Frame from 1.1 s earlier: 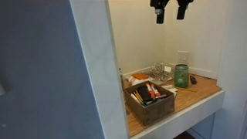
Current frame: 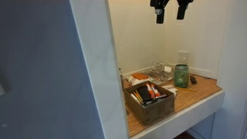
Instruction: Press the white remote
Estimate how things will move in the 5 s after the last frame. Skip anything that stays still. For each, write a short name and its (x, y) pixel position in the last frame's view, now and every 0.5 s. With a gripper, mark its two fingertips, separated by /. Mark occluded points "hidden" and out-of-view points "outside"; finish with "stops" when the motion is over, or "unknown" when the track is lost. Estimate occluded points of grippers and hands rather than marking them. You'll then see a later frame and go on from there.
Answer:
gripper: (180, 19)/(161, 23) (180, 19)/(161, 23) (184, 23)/(165, 27) (191, 46)/(176, 47) (189, 63)/(183, 62) (187, 74)/(186, 74) (186, 85)/(186, 85) (185, 85)/(185, 85) (183, 94)/(183, 94) (178, 96)/(178, 96) (173, 96)/(173, 96)

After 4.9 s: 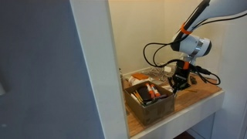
gripper: (174, 96)/(174, 95) (172, 96)/(172, 96) (171, 98)/(171, 97) (171, 98)/(171, 98) (171, 98)/(170, 98) (170, 98)/(170, 98) (169, 87)/(167, 86) (177, 71)/(167, 70) (185, 60)/(170, 60) (192, 57)/(175, 59) (194, 58)/(177, 59)

